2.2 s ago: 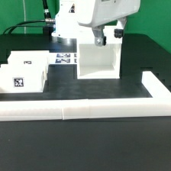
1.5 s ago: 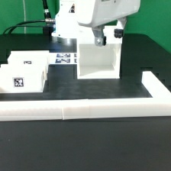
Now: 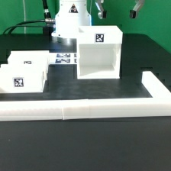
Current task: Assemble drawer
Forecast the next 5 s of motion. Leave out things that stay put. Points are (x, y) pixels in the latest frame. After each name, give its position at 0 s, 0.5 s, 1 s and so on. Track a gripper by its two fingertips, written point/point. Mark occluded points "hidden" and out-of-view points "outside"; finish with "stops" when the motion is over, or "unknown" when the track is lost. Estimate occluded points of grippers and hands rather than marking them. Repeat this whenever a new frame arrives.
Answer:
white drawer housing: (99, 52) (99, 52) (99, 52) (99, 52) (100, 52) (100, 52) (104, 60) (108, 65) (111, 70) (110, 68) (110, 65)
gripper: (106, 18)/(130, 18) (104, 19)/(129, 18) (105, 28)/(130, 26) (109, 33)/(126, 32) (117, 33)/(119, 33) (117, 33)/(119, 33) (122, 39)/(123, 39) (130, 47)/(132, 47) (132, 47)/(134, 47) (134, 45)/(136, 45) (136, 45)/(137, 45)

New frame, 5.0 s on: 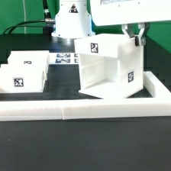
white drawer housing: (110, 65) (118, 64) (125, 65) (129, 67) (134, 70) (138, 72) stops
gripper: (136, 45)/(137, 45) (139, 48)/(140, 48) (142, 48)/(142, 49) (150, 53)/(151, 54) (154, 58)/(155, 58) (158, 61)/(159, 61) (153, 58)/(165, 65) (145, 50)/(166, 55) (135, 39)/(161, 39) (112, 34)/(146, 32) (92, 35)/(125, 30)

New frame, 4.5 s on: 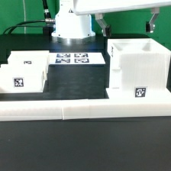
white drawer with knob: (21, 78) (21, 78) (21, 78) (21, 78) (21, 78) (21, 78) (22, 78) (22, 78) (28, 74) (38, 68) (42, 69)
gripper: (112, 34)/(146, 32) (92, 35)/(125, 30) (53, 44)/(84, 39) (44, 47)/(74, 43) (29, 61)/(57, 58) (28, 74)/(55, 72) (28, 81)/(54, 80) (41, 81)/(43, 81) (46, 78)/(47, 78) (62, 68)/(63, 68) (61, 70)/(63, 70)

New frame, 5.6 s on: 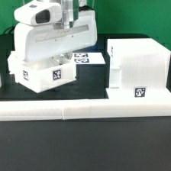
white drawer with knob: (45, 73) (55, 76) (65, 79) (74, 80) (77, 81) (77, 82) (83, 84) (87, 86) (88, 87) (91, 87) (93, 88)
gripper: (60, 71)/(62, 70) (65, 73)/(66, 72) (65, 74)/(65, 74) (65, 75)/(65, 74) (70, 78)/(70, 77) (72, 80)/(72, 79) (78, 81)/(78, 81) (81, 83)/(81, 82) (82, 83)/(82, 82) (83, 83)/(83, 82) (87, 84)/(87, 83)

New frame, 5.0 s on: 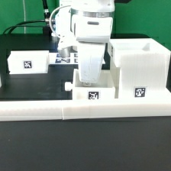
white drawer housing: (138, 72) (138, 72) (138, 72) (138, 72) (138, 72) (139, 71) (138, 72) (137, 72) (132, 71) (123, 71) (129, 72)
white drawer with knob: (93, 88) (93, 88) (96, 88) (98, 88) (99, 88) (99, 88) (97, 89) (96, 89) (89, 88) (81, 85) (86, 85)
gripper: (87, 84)/(87, 83) (87, 84)/(87, 83) (88, 85)/(88, 84) (88, 85)/(88, 84) (89, 85)/(89, 84) (91, 85)/(91, 84) (90, 85)/(90, 85) (89, 86)/(89, 86) (86, 86)/(86, 85) (77, 81)/(77, 80) (85, 81)/(85, 80)

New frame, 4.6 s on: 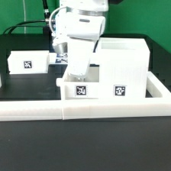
white drawer housing: (122, 72) (130, 72) stops
white drawer with knob: (81, 85) (87, 85) (83, 85) (81, 87) (81, 87) (80, 87) (77, 87) (77, 87) (77, 87) (77, 87) (79, 84)
gripper: (79, 81)/(79, 80) (85, 81)/(85, 80) (84, 81)/(84, 80) (82, 83)/(85, 78) (78, 81)/(82, 70) (70, 82)/(73, 71) (68, 83)/(71, 71) (70, 87)/(72, 75) (70, 84)/(71, 79) (70, 81)/(70, 80) (75, 78)/(75, 77)

